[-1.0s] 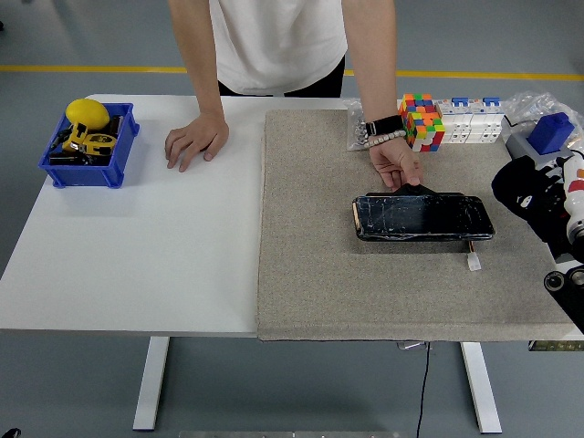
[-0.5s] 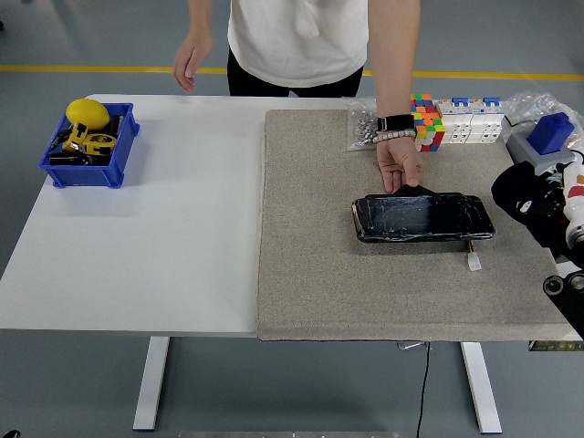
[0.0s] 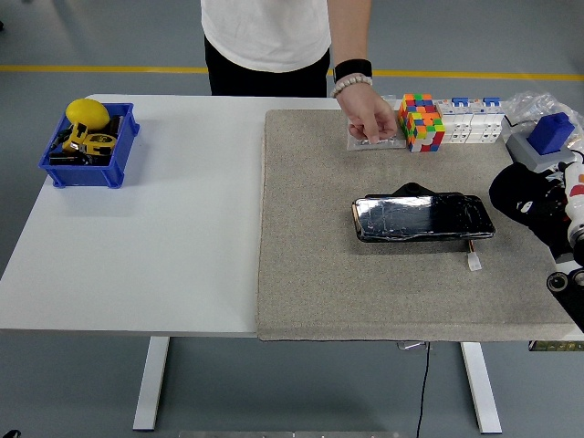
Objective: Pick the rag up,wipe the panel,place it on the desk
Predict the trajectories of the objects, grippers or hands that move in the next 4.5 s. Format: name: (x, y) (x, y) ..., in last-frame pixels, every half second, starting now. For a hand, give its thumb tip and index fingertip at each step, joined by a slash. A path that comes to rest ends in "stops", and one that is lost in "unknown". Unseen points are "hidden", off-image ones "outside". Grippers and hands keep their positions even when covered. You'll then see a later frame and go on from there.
black rag: (532, 205) (536, 200) (518, 214) stops
right robot hand: (519, 207)/(545, 175) (522, 201)/(545, 167) (503, 202)/(529, 176) (496, 192)/(529, 166) (500, 189)/(536, 156) (505, 185)/(545, 138) (513, 175)/(553, 113) (518, 143)/(566, 80) (523, 104)/(572, 62) (565, 99)/(581, 52)
human hand on the right: (374, 142)/(385, 137) (224, 17)/(231, 14) outside outside outside outside outside outside outside outside

